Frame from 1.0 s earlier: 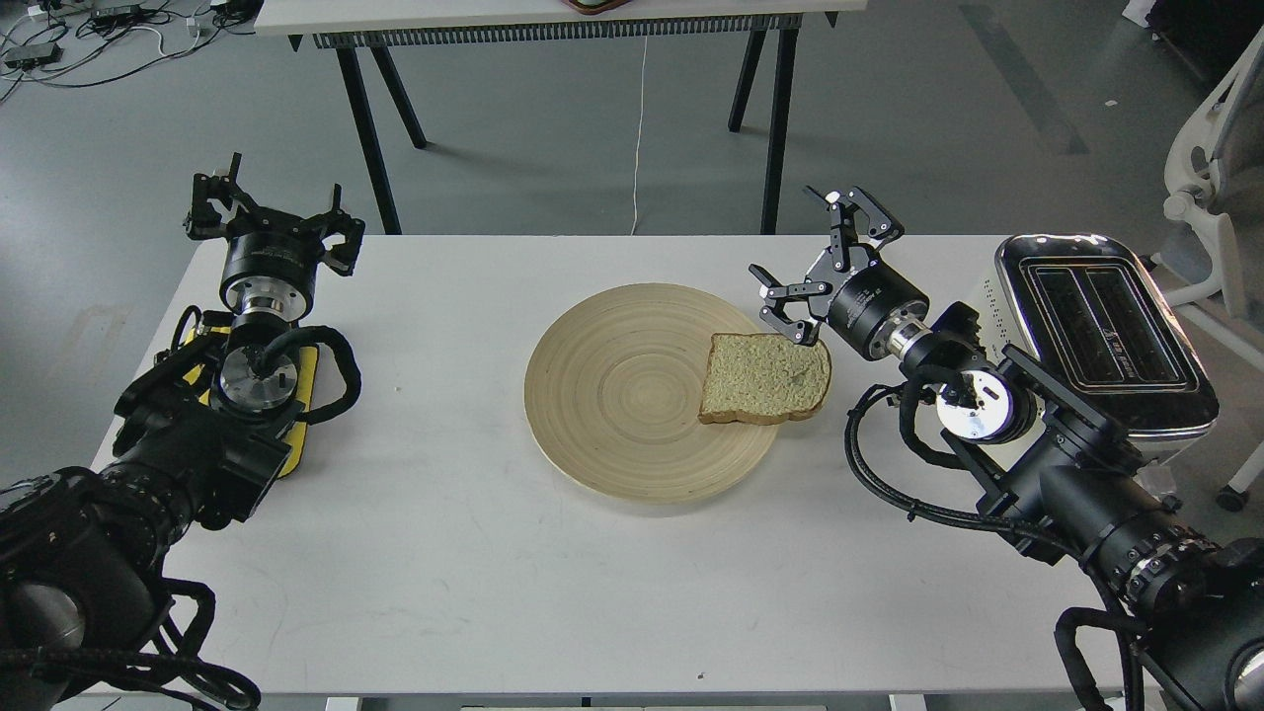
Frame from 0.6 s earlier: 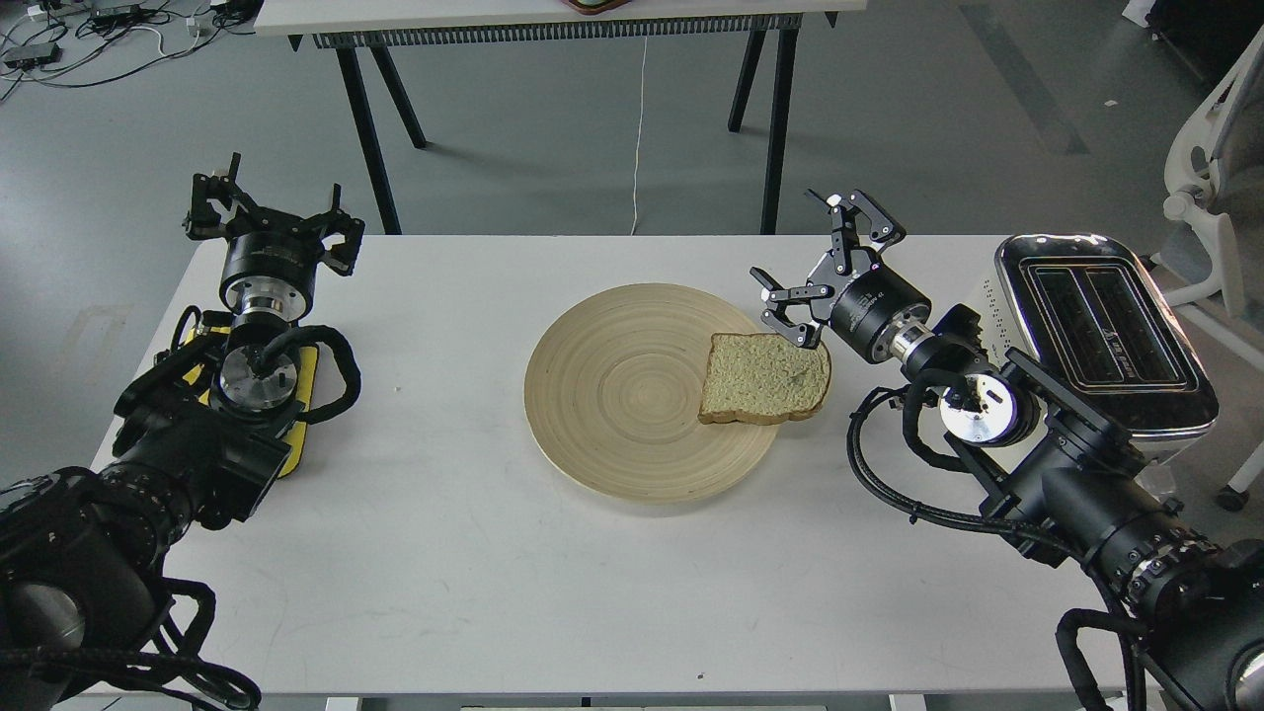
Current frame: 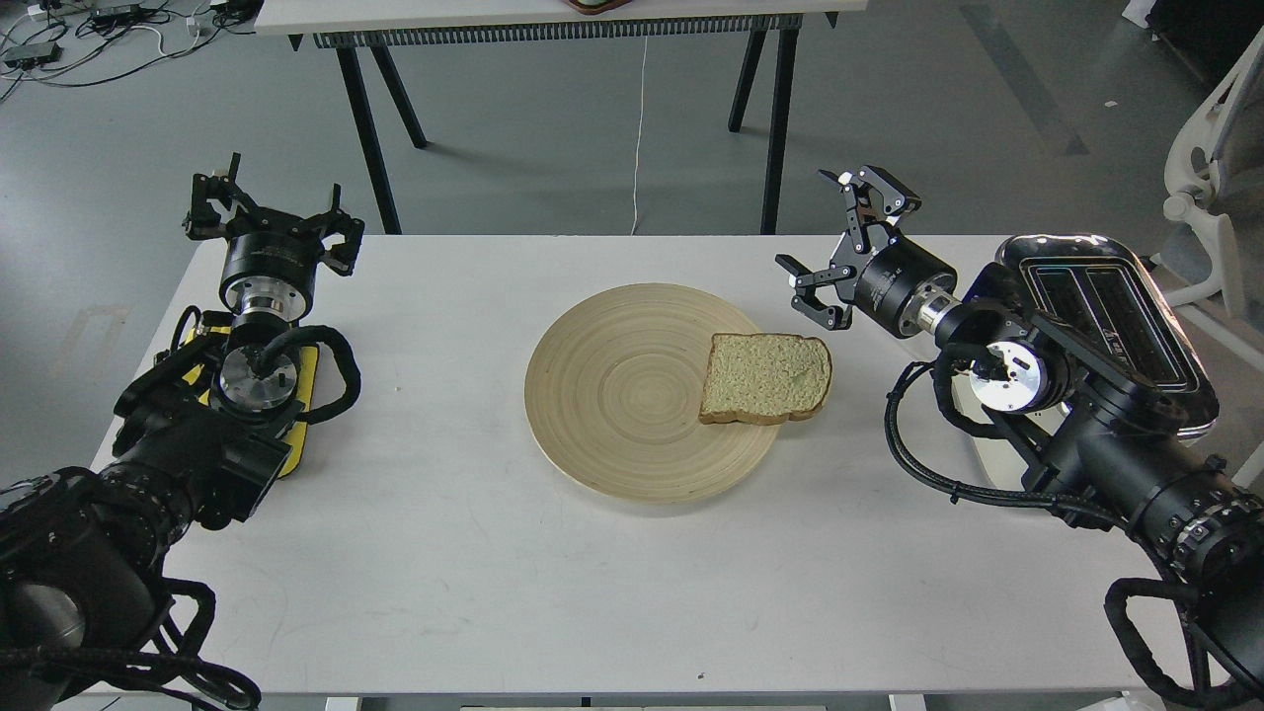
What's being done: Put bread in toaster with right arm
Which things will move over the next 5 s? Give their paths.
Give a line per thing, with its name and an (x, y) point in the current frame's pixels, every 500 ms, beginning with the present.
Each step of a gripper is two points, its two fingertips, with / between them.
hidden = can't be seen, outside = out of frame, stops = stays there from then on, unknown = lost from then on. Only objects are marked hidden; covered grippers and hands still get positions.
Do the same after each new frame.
slice of bread: (764, 377) (764, 377) (764, 377) (764, 377) (763, 377) (758, 376) (750, 342) (793, 210) (974, 171) (1157, 207) (1194, 262)
robot's right gripper: (819, 177)/(781, 253) (836, 176)/(828, 251) (848, 235)/(865, 298) (838, 293)/(866, 348) (804, 334)/(827, 372) (802, 350)/(810, 362) (795, 315)/(797, 318) (822, 171)/(823, 174) (1075, 87)/(1076, 90) (1229, 146)/(1232, 149) (1262, 204)/outside

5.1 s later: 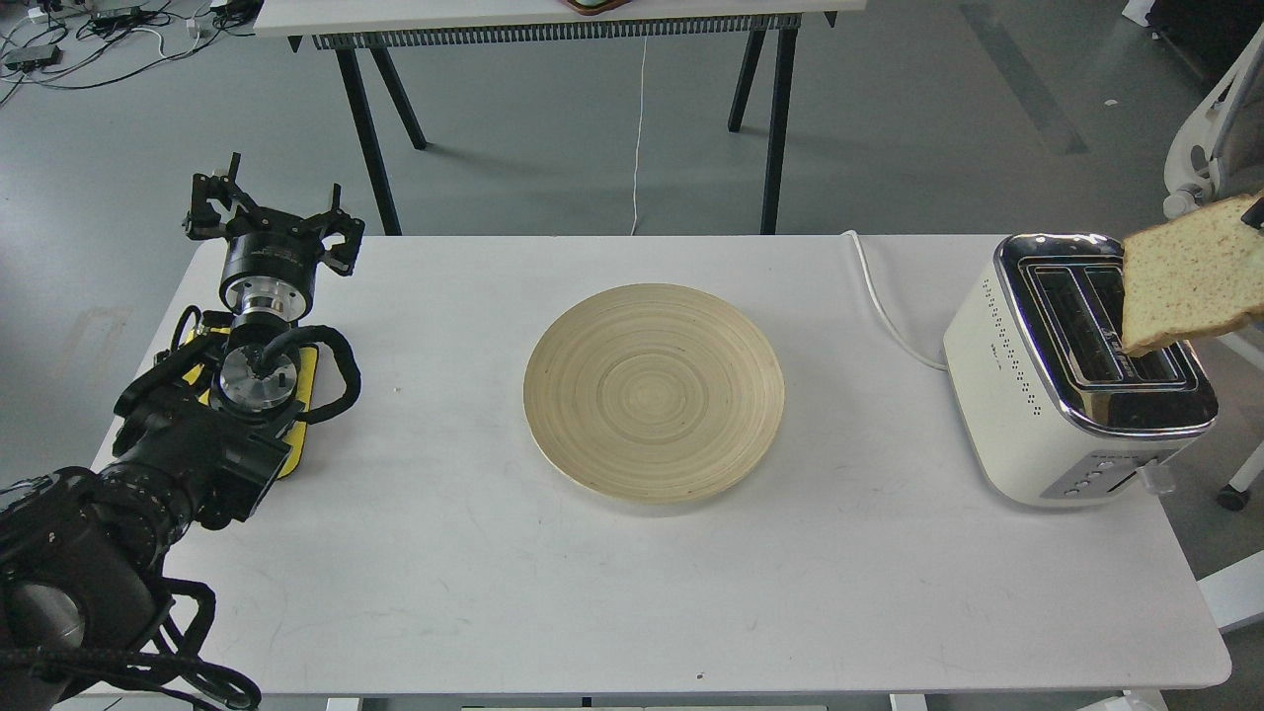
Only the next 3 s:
slice of bread: (1203, 275) (1159, 291) (1129, 308) (1099, 326) (1069, 318) hidden (1068, 318)
robot's right gripper: (1254, 214)/(1258, 216) (1194, 236)/(1198, 238) (1153, 260)/(1157, 262) (1076, 270)/(1146, 304) (1018, 191)/(1075, 231) (888, 106)/(879, 186) (886, 142)/(824, 211)

